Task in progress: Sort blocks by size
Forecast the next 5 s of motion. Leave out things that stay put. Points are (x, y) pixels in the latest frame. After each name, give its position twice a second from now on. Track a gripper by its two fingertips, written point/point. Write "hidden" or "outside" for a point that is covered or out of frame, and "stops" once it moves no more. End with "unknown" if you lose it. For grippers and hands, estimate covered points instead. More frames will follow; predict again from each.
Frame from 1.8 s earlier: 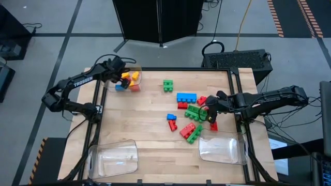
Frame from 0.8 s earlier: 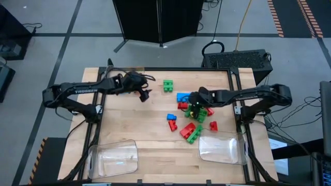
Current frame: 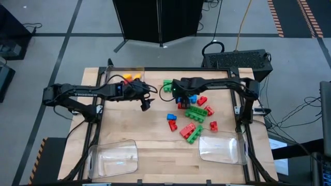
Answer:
large blue block: (187, 98) (189, 97) (189, 96) (190, 95) (190, 95) (189, 95) (189, 96) (188, 100) (187, 103) (187, 107) (186, 110)
robot's left gripper: (150, 89)/(154, 99) (147, 88)/(152, 99) (147, 88)/(152, 99) (149, 88)/(153, 98) (149, 87)/(153, 98) (149, 88)/(154, 98) (149, 87)/(154, 98) (157, 88)/(160, 100) (171, 96)/(169, 107) (177, 104)/(175, 112) (178, 104)/(176, 110)
robot's right gripper: (182, 98)/(182, 92) (187, 97)/(188, 89) (187, 98)/(188, 91) (188, 97)/(189, 90) (188, 95)/(192, 88) (188, 97)/(190, 92) (188, 97)/(189, 93) (186, 95)/(187, 91) (189, 107)/(188, 103) (187, 111)/(186, 107) (186, 111)/(185, 107)

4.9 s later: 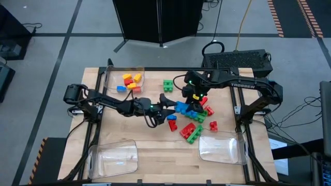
large blue block: (186, 110) (185, 111) (183, 112) (182, 113) (159, 120) (136, 127) (124, 136) (118, 147) (112, 158) stops
robot's left gripper: (178, 104)/(176, 111) (178, 107)/(176, 112) (177, 109)/(175, 114) (174, 108)/(173, 112) (156, 106)/(157, 111) (132, 117)/(133, 121) (111, 134)/(111, 138) (107, 148)/(107, 152) (108, 151)/(108, 157) stops
robot's right gripper: (186, 111)/(185, 107) (185, 114)/(184, 110) (183, 115)/(182, 111) (179, 113)/(178, 108) (179, 93)/(180, 87) (178, 98)/(180, 92) (179, 103)/(181, 98) (178, 112)/(179, 106) (177, 115)/(178, 109) (177, 115)/(178, 109) (175, 113)/(176, 107)

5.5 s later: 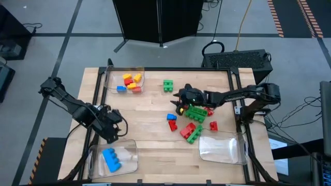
long green block: (198, 111) (198, 111) (200, 113) (204, 115) (204, 115) (204, 115) (204, 115) (204, 115) (205, 115) (209, 115) (209, 115)
small blue block: (172, 117) (172, 117) (172, 117) (172, 117) hidden hidden hidden hidden hidden (176, 111) (176, 111)
small red block: (183, 105) (183, 105) (185, 109) (188, 113) stops
robot's left gripper: (119, 123)/(121, 130) (122, 109)/(125, 117) (127, 112)/(130, 119) (134, 109)/(137, 116) (134, 110)/(138, 117) (135, 110)/(138, 117) (136, 107)/(140, 114) stops
robot's right gripper: (170, 100)/(173, 95) (170, 90)/(172, 84) (179, 107)/(179, 102) (178, 113)/(178, 107) (173, 120)/(173, 114) (173, 119)/(173, 113) (173, 120)/(173, 116) (177, 118)/(177, 111) (195, 114)/(195, 105) (201, 114)/(201, 107) (201, 113)/(201, 109)

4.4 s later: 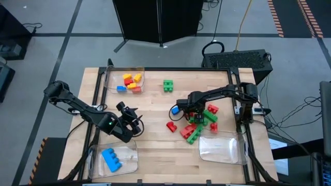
long green block: (208, 115) (209, 116) (206, 114) (206, 114) (206, 113) (206, 113) (202, 113) (192, 112) (185, 116) (182, 124) (180, 128)
robot's left gripper: (138, 109)/(142, 115) (138, 108)/(142, 114) (138, 108)/(142, 114) (138, 108)/(142, 115) (138, 108)/(142, 115) (138, 108)/(142, 114) (138, 108)/(143, 114) (144, 107)/(149, 114) (161, 113)/(162, 120) (169, 119)/(168, 126) (171, 125)/(169, 131)
robot's right gripper: (201, 114)/(201, 107) (201, 113)/(201, 109) (194, 108)/(195, 105) (200, 104)/(202, 99) (203, 113)/(207, 104) (202, 113)/(206, 105) (202, 113)/(204, 108) (191, 110)/(193, 105) (180, 120)/(179, 114) (177, 129)/(176, 124) (175, 131)/(174, 126)

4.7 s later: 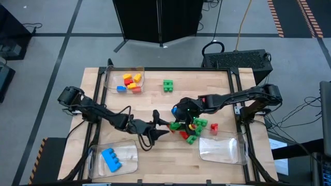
long green block: (181, 127) (179, 129) (177, 129) (176, 129) (175, 128) (167, 126) (156, 125) (136, 137) (120, 148) (119, 151) (120, 152)
robot's left gripper: (171, 124)/(169, 131) (171, 125)/(169, 132) (171, 124)/(168, 133) (172, 127)/(169, 134) (171, 128)/(169, 133) (166, 119)/(166, 125) (151, 121)/(152, 128) (132, 135)/(131, 141) (118, 144)/(118, 148) (119, 147)/(119, 153) (119, 146)/(120, 155)
robot's right gripper: (176, 130)/(175, 124) (175, 133)/(174, 128) (173, 132)/(171, 127) (171, 132)/(169, 127) (171, 132)/(168, 126) (177, 122)/(177, 114) (189, 119)/(190, 112) (194, 120)/(194, 113) stops

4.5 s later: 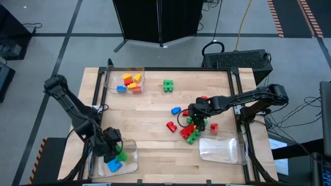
long green block: (197, 121) (197, 121) (198, 121) (198, 120) (195, 120) (192, 120) (186, 119) (176, 124) (171, 130) stops
small red block: (214, 129) (213, 126) (213, 123) stops
robot's left gripper: (119, 147)/(119, 153) (119, 146)/(120, 155) (118, 144)/(120, 153) (120, 141)/(121, 150) (122, 135)/(123, 144) (122, 135)/(123, 144) (130, 121)/(131, 132) (143, 125)/(143, 136) (158, 127)/(157, 135) (165, 126)/(162, 133) (166, 127)/(163, 132)
robot's right gripper: (194, 121)/(194, 114) (194, 120)/(195, 113) (195, 119)/(196, 113) (196, 119)/(197, 112) (190, 121)/(192, 114) (187, 121)/(189, 116) (180, 117)/(181, 115) (170, 125)/(169, 123) (166, 131)/(165, 129) stops

